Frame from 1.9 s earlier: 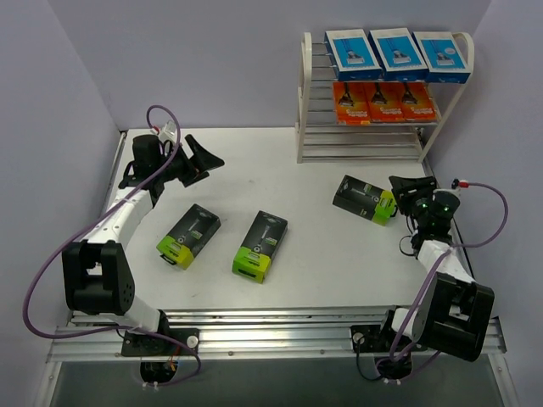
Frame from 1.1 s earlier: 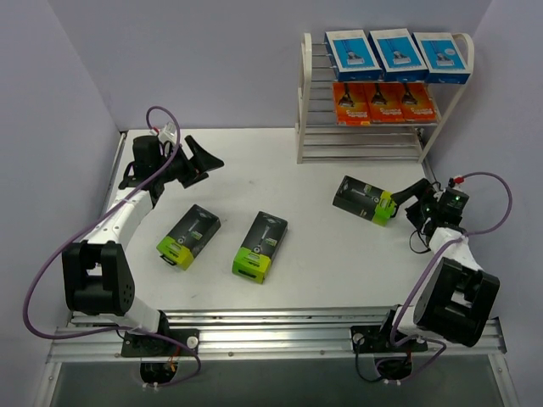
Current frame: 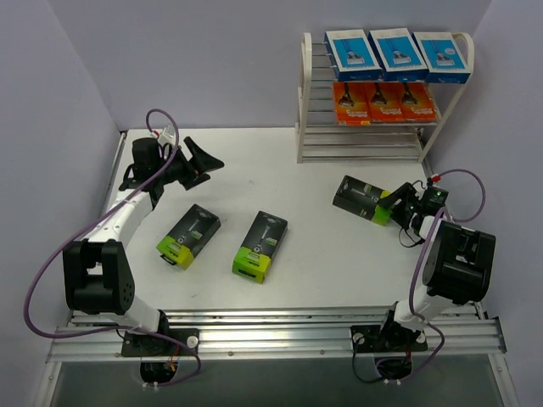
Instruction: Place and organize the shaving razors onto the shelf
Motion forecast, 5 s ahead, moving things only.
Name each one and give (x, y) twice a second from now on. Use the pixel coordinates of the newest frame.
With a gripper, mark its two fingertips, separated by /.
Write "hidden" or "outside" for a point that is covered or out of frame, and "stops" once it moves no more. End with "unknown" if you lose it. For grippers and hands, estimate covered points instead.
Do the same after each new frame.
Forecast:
black and green razor box: (365, 200) (361, 198) (359, 197) (354, 196) (352, 192) (353, 187) (355, 185) (355, 186) (350, 190) (345, 192) (341, 193)
robot's left gripper: (210, 176)/(223, 164) (210, 176)/(222, 163) (210, 175)/(222, 163) (209, 176)/(221, 163) (209, 176)/(221, 163) (209, 175)/(221, 162) (208, 175)/(220, 162) (207, 175)/(219, 162) (207, 176)/(219, 162) (225, 180)/(237, 168) (274, 214)/(287, 201)
robot's right gripper: (379, 203)/(391, 215) (383, 204)/(388, 209) (380, 203)/(385, 208) (375, 202)/(378, 207) (376, 195)/(378, 199) (377, 189)/(379, 194) (382, 183)/(383, 187) (381, 187)/(382, 191) (374, 203)/(375, 205) (359, 202)/(360, 203) (353, 196)/(360, 206)

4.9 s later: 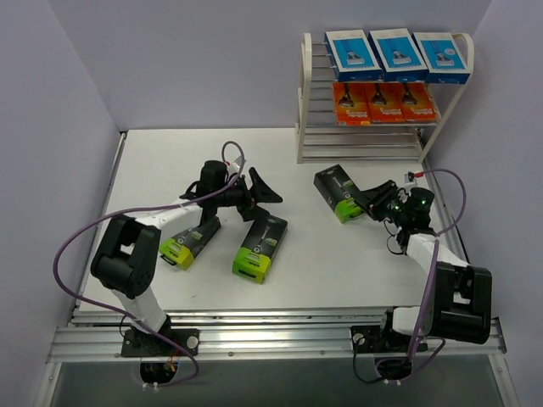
black and green razor box: (341, 193) (341, 193) (341, 192) (340, 190) (339, 189) (339, 187) (333, 186) (325, 191) (318, 196) (313, 199) (305, 204)
robot's left gripper: (269, 212)/(281, 198) (281, 192)/(296, 183) (275, 197)/(293, 192) (275, 198)/(293, 193) (275, 198)/(293, 193) (275, 199)/(293, 194) (281, 201)/(297, 194) (290, 216)/(299, 202) stops
robot's right gripper: (353, 195)/(355, 199) (359, 217)/(363, 224) (358, 215)/(361, 222) (359, 209)/(362, 215) (359, 209)/(362, 215) (360, 205)/(361, 208) (351, 201)/(351, 203) (333, 201)/(334, 202) (322, 213)/(323, 215) (316, 211)/(316, 213) (306, 215)/(307, 217)

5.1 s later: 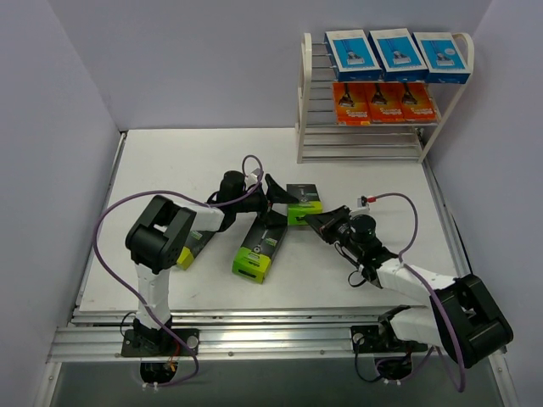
black and green razor box: (304, 204) (304, 205) (303, 206) (291, 203) (283, 191) (276, 185) (273, 174) (275, 175) (282, 174) (286, 175) (281, 182)
robot's left gripper: (291, 220)/(298, 202) (292, 219)/(297, 204) (290, 217)/(295, 204) (275, 207)/(280, 196) (268, 199)/(273, 189) (262, 197)/(264, 186) (257, 186)/(259, 176) (261, 188)/(262, 178) (268, 186)/(269, 176) (273, 191)/(274, 181) (276, 194)/(279, 178)
robot's right gripper: (305, 216)/(306, 218) (304, 216)/(304, 218) (302, 216)/(304, 222) (297, 214)/(305, 230) (283, 219)/(292, 235) (272, 205)/(278, 223) (272, 195)/(276, 214) (282, 185)/(285, 202) (286, 186)/(288, 197) (291, 190)/(293, 199) (288, 195)/(290, 204)

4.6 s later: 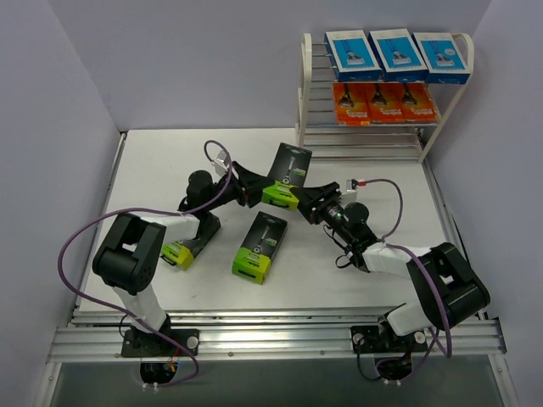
black and green razor box: (287, 176) (279, 184) (285, 193) (287, 196) (269, 184) (261, 182) (260, 181) (260, 181) (260, 181) (265, 183) (272, 187)
robot's left gripper: (273, 191)/(274, 180) (277, 195)/(280, 179) (277, 198)/(282, 183) (279, 198)/(282, 188) (261, 186)/(263, 176) (253, 184)/(257, 174) (253, 184)/(257, 174) (254, 183)/(258, 174) (254, 183)/(257, 174) (258, 186)/(259, 176) (257, 194)/(260, 177)
robot's right gripper: (291, 190)/(293, 199) (287, 197)/(289, 206) (296, 205)/(296, 214) (298, 207)/(298, 216) (303, 198)/(303, 210) (270, 211)/(275, 230) (268, 196)/(270, 217) (261, 196)/(262, 216) (262, 200)/(262, 211) (266, 201)/(268, 212) (274, 204)/(277, 215)

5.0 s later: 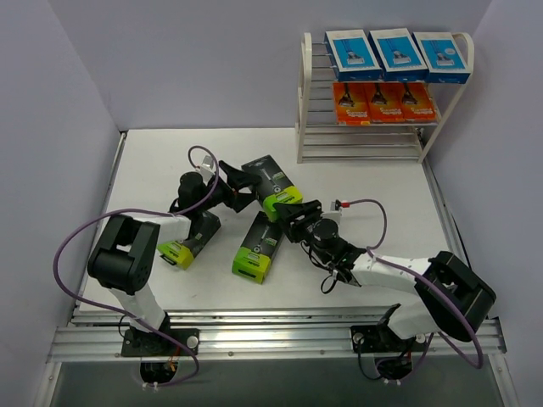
black and green razor box: (272, 187) (318, 181) (350, 179) (378, 177) (403, 172) (407, 158) (398, 145) (397, 138) (401, 139) stops
robot's left gripper: (257, 195)/(261, 178) (253, 194)/(262, 178) (240, 185)/(253, 171) (230, 180)/(243, 165) (219, 173)/(229, 156) (220, 173)/(227, 155) stops
robot's right gripper: (276, 204)/(278, 215) (318, 199)/(319, 211) (358, 208)/(359, 221) (391, 206)/(391, 219) (405, 182)/(405, 195) (409, 169)/(410, 181) (399, 157)/(400, 168) (398, 147)/(398, 157) (402, 149)/(402, 159) stops

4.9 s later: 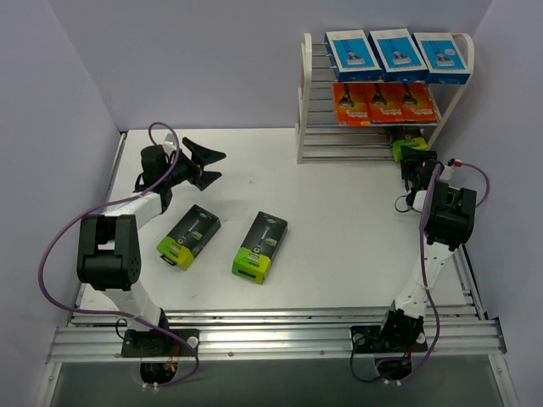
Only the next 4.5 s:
black and green razor box: (260, 247) (260, 247) (260, 247) (260, 247) (260, 247) (259, 247) (257, 246) (255, 245) (252, 246) (247, 247)
robot's left gripper: (220, 173)/(224, 154) (221, 173)/(225, 154) (222, 172)/(225, 154) (223, 172)/(225, 153) (222, 173)/(225, 154) (216, 175)/(224, 158) (214, 177)/(224, 160) (214, 177)/(223, 160) (210, 173)/(217, 155) (200, 167)/(205, 149)
robot's right gripper: (404, 147)/(404, 158) (404, 146)/(403, 158) (404, 145)/(403, 162) (402, 141)/(402, 163) (400, 154)/(402, 179) (329, 193)/(343, 209) (282, 230)/(296, 236) (265, 232)/(279, 235) (256, 211)/(269, 214) (240, 214)/(249, 215)

